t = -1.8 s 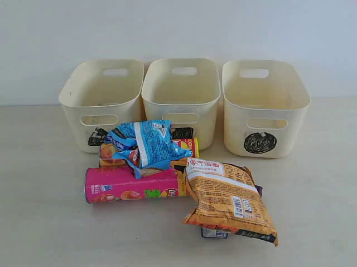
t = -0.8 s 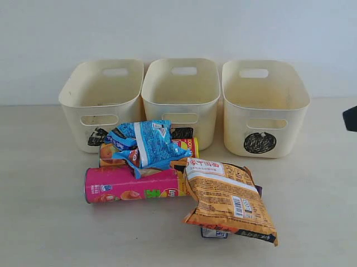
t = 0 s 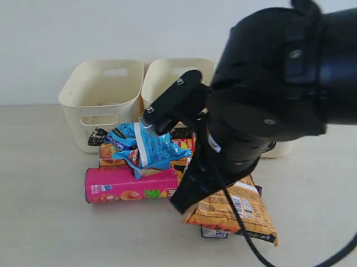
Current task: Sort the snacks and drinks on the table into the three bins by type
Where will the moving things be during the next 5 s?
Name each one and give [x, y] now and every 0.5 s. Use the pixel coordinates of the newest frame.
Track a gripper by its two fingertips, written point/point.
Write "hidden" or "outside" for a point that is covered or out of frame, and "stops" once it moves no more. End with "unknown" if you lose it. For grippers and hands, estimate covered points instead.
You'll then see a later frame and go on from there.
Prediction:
orange noodle packet: [228, 199] [228, 199] [228, 199] [233, 199] [240, 200] [252, 170] [261, 99] [263, 79] [263, 82] [260, 85] [251, 94]
robot's right gripper: [218, 174]/[218, 174] [164, 203]/[210, 160] [179, 209]/[219, 171] [197, 207]/[230, 178] [215, 206]/[231, 188] [235, 177]/[249, 161] [251, 96]/[266, 80] [266, 30]/[283, 21] [268, 58]/[282, 56] [259, 79]/[272, 78] [257, 69]/[273, 60]

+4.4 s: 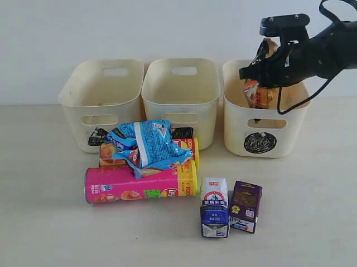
orange noodle packet: [262, 83] [253, 92] [245, 99] stops
blue snack bag: [147, 146] [147, 146] [147, 146] [147, 146] [148, 148] [152, 152] [147, 154] [159, 135] [214, 86] [250, 59] [260, 80]
robot's right gripper: [259, 78]/[272, 77] [258, 70]/[287, 60] [213, 100]/[214, 99] [122, 134]/[167, 105] [115, 149]/[159, 126] [128, 161]/[152, 147] [138, 137]/[155, 126] [122, 145]/[137, 131] [208, 84]/[222, 74] [240, 43]/[257, 43] [241, 65]/[267, 70]

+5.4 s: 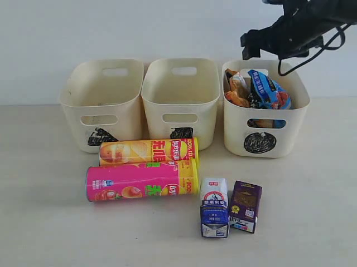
purple drink carton: [245, 206] [245, 206] [245, 206] [245, 206] [245, 206] [245, 206] [247, 206] [254, 196] [263, 148] [206, 72] [193, 66]
robot's right gripper: [243, 56]/[275, 56] [273, 75]/[274, 75] [284, 109]/[284, 109] [254, 158]/[254, 158] [232, 186]/[274, 184] [232, 203]/[271, 201] [229, 208]/[267, 205] [244, 215]/[265, 211] [245, 156]/[264, 145] [189, 65]/[207, 56] [173, 67]/[190, 61]

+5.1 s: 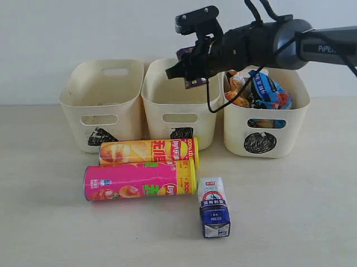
purple drink carton: [192, 68] [200, 104] [200, 104] [200, 104] [200, 104] [200, 104] [200, 104] hidden hidden [200, 104] [200, 104]
blue and white milk carton: [214, 208] [214, 208] [214, 208] [214, 208] [214, 208] [214, 208] [213, 199] [211, 153] [208, 108] [189, 64] [182, 95]
robot's right gripper: [181, 71]/[197, 66] [180, 79]/[206, 71] [201, 92]/[228, 81] [201, 129]/[230, 123] [196, 191]/[227, 176] [194, 213]/[227, 203] [197, 223]/[228, 212] [213, 222]/[234, 213] [198, 125]/[219, 116] [177, 69]/[195, 63] [167, 76]/[193, 66]

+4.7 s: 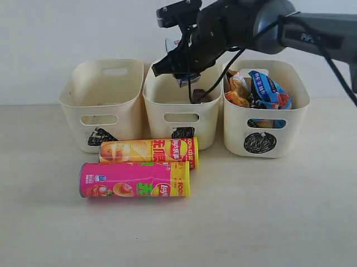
blue and white milk carton: [182, 62] [181, 117] stops
robot's right gripper: [173, 73]/[190, 67] [172, 82]/[197, 71] [229, 92]/[229, 92] [320, 88]/[320, 88] outside outside outside outside outside outside outside

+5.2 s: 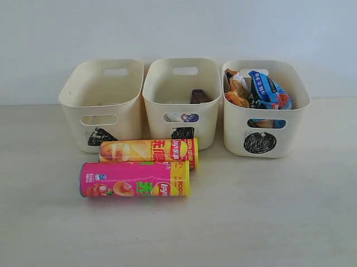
pink chips can: [134, 179] [134, 179] [134, 179] [134, 179] [134, 179] [134, 179] [134, 179] [136, 177] [138, 190] [136, 200] [128, 204]
robot's left gripper: outside outside outside outside outside/[1, 97] [89, 148]/[92, 156] [133, 159]/[130, 199] [139, 165]/[137, 202] [139, 175]/[136, 210] [142, 194]/[143, 223] [138, 197]/[138, 226]

